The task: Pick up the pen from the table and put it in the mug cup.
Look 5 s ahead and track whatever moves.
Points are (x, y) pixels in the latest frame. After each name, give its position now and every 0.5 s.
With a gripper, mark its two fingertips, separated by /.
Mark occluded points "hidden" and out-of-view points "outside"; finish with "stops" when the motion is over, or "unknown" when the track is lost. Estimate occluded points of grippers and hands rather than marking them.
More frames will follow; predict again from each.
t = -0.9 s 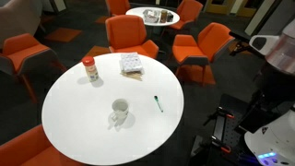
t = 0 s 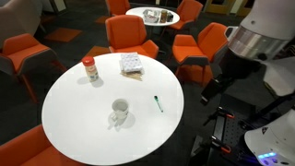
green marker pen: (159, 104) (159, 104) (159, 104) (159, 104) (159, 104) (159, 104) (159, 104) (157, 104) (156, 105) (152, 100) (143, 96)
gripper: (217, 92)/(203, 103) (187, 87)/(172, 94) (173, 87)/(158, 92) (168, 91)/(154, 96) (169, 93)/(155, 97) (169, 92)/(156, 95) (165, 96)/(153, 99) (159, 99)/(150, 100) (154, 100)/(152, 101) (152, 94)/(149, 95) (145, 88)/(142, 88)

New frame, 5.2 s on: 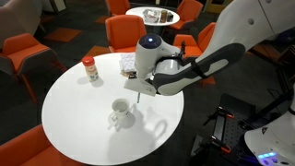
green marker pen: (139, 94) hidden hidden hidden hidden (122, 91) hidden hidden hidden hidden (123, 106)
gripper: (141, 88)/(138, 87) (131, 85)/(128, 84) (127, 87)/(124, 86) (124, 86)/(121, 86) (125, 88)/(122, 88) (123, 90)/(120, 90) (127, 91)/(115, 91) (129, 91)/(112, 92) (126, 88)/(107, 85) (133, 91)/(116, 86) (142, 88)/(125, 83)

